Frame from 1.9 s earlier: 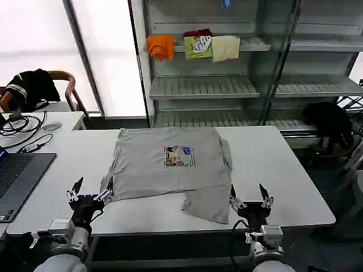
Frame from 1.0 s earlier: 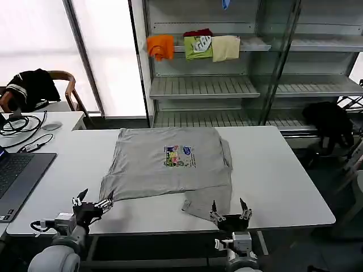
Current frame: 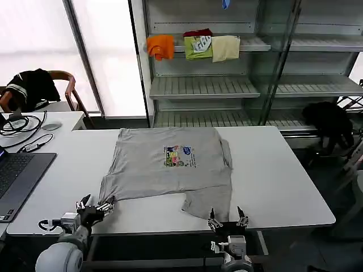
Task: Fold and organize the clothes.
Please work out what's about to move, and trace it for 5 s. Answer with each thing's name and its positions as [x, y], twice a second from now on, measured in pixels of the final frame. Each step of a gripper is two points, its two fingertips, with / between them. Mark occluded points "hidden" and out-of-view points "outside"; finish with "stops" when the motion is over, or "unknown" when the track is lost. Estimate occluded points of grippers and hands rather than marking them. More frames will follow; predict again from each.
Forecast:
gray printed T-shirt: [172, 166] [172, 166] [172, 166] [172, 167] [171, 165] [171, 159] [171, 154] [171, 152] stops
robot's left gripper: [92, 194]/[113, 195] [99, 196]/[113, 197] [110, 199]/[110, 199] [109, 200]/[110, 200] [104, 190]/[105, 190] [106, 171]/[106, 171] [112, 158]/[112, 158] [112, 152]/[112, 152] [104, 152]/[122, 152] [104, 155]/[122, 154] [104, 157]/[122, 156]
robot's right gripper: [214, 206]/[235, 204] [216, 208]/[230, 207] [223, 211]/[223, 211] [224, 210]/[224, 210] [228, 191]/[228, 191] [227, 166]/[227, 166] [222, 146]/[222, 146] [215, 137]/[215, 137] [202, 139]/[219, 138] [206, 136]/[223, 138] [207, 130]/[224, 133]

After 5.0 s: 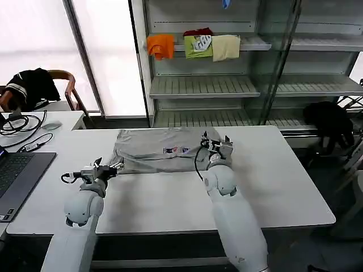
gray printed T-shirt: [171, 151] [171, 151] [171, 151] [171, 151] [171, 151] [171, 152] [171, 155] [174, 161] [177, 174] [179, 181] [181, 188]
robot's left gripper: [104, 157]/[122, 156] [101, 162]/[119, 162] [102, 164]/[120, 164] [101, 164]/[119, 164] [105, 166]/[115, 167] [110, 171]/[111, 171] [109, 174]/[110, 174] [107, 174]/[108, 174] [109, 189]/[110, 189] [109, 203]/[109, 203] [95, 211]/[118, 212]
robot's right gripper: [207, 130]/[224, 133] [212, 141]/[229, 142] [223, 153]/[241, 153] [221, 159]/[239, 158] [222, 163]/[229, 162] [224, 168]/[224, 168] [226, 170]/[226, 170] [231, 173]/[231, 173] [240, 187]/[240, 187] [244, 203]/[244, 203] [236, 209]/[259, 210]

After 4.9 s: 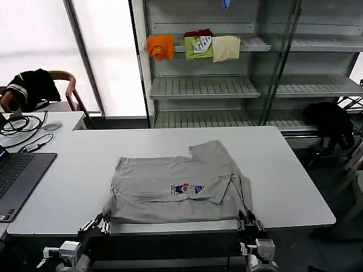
robot's left gripper: [96, 210]/[119, 212] [93, 205]/[117, 207] [84, 181]/[110, 184] [103, 158]/[124, 163] [119, 145]/[136, 149] [124, 145]/[140, 147] [125, 150]/[140, 152] [120, 153]/[136, 155] [122, 157]/[130, 158] [127, 160]/[127, 160] [129, 158]/[129, 158]
robot's right gripper: [235, 209]/[257, 209] [247, 198]/[270, 200] [254, 164]/[277, 166] [233, 130]/[253, 130] [218, 119]/[235, 117] [213, 130]/[228, 129] [212, 139]/[227, 137] [210, 142]/[225, 140] [210, 144]/[223, 143] [218, 145]/[218, 145] [217, 145]/[217, 145]

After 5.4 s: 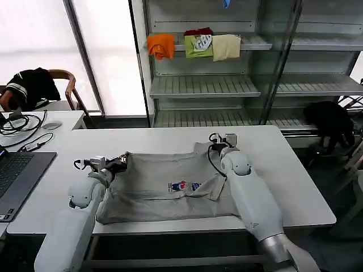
gray printed T-shirt: [178, 186] [178, 184] [177, 187] [177, 192] [177, 197] [177, 198] [177, 198] [177, 198] [177, 198] [177, 198] [157, 198]
robot's left gripper: [128, 153]/[128, 153] [124, 152]/[124, 152] [121, 157]/[121, 157] [118, 168]/[119, 168] [119, 180]/[120, 180] [121, 188]/[121, 188] [110, 182]/[129, 187] [103, 178]/[123, 181] [101, 186]/[121, 186] [108, 190]/[122, 189] [115, 193]/[115, 193]
robot's right gripper: [217, 136]/[217, 136] [218, 131]/[218, 131] [221, 139]/[221, 139] [226, 154]/[226, 154] [233, 173]/[233, 173] [234, 184]/[234, 184] [226, 183]/[245, 182] [238, 172]/[259, 171] [243, 169]/[264, 169] [245, 169]/[266, 168] [245, 166]/[267, 165]

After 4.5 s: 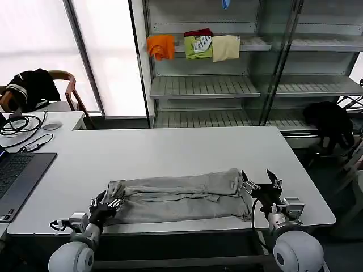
gray printed T-shirt: [177, 198] [157, 198] [138, 198] [119, 198] [101, 196] [90, 195] [107, 196] [112, 196] [116, 196] stops
robot's left gripper: [108, 190]/[122, 189] [115, 193]/[115, 193] [110, 193]/[110, 193] [63, 187]/[64, 187] [11, 168]/[11, 168] [39, 167]/[39, 167] [92, 176]/[92, 176] [128, 179]/[128, 179] [134, 177]/[152, 184] [149, 177]/[167, 182] [125, 163]/[144, 163]
robot's right gripper: [245, 169]/[266, 168] [245, 166]/[267, 165] [245, 164]/[266, 163] [242, 163]/[263, 162] [244, 164]/[265, 164] [247, 168]/[268, 168] [252, 173]/[274, 173] [254, 178]/[275, 178] [249, 181]/[271, 181] [247, 179]/[268, 179] [240, 174]/[261, 173]

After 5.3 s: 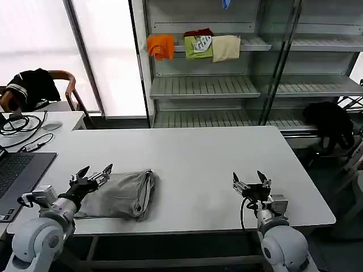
gray printed T-shirt: [116, 196] [116, 196] [117, 196] [118, 196] [114, 194] [86, 187] [59, 180] [79, 179] [111, 180] [139, 181] [166, 181]
robot's left gripper: [94, 164]/[114, 162] [80, 178]/[99, 174] [81, 187]/[98, 182] [94, 188]/[94, 188] [94, 189]/[95, 189] [76, 184]/[76, 184] [32, 165]/[33, 165] [33, 160]/[33, 160] [109, 164]/[109, 164] [168, 167]/[168, 167] [178, 160]/[196, 163]
robot's right gripper: [236, 171]/[257, 169] [233, 165]/[253, 164] [230, 165]/[250, 163] [231, 166]/[251, 164] [232, 164]/[252, 162] [232, 162]/[252, 161] [231, 164]/[252, 162] [233, 166]/[253, 165] [240, 172]/[261, 171] [244, 176]/[265, 176] [237, 178]/[258, 177]

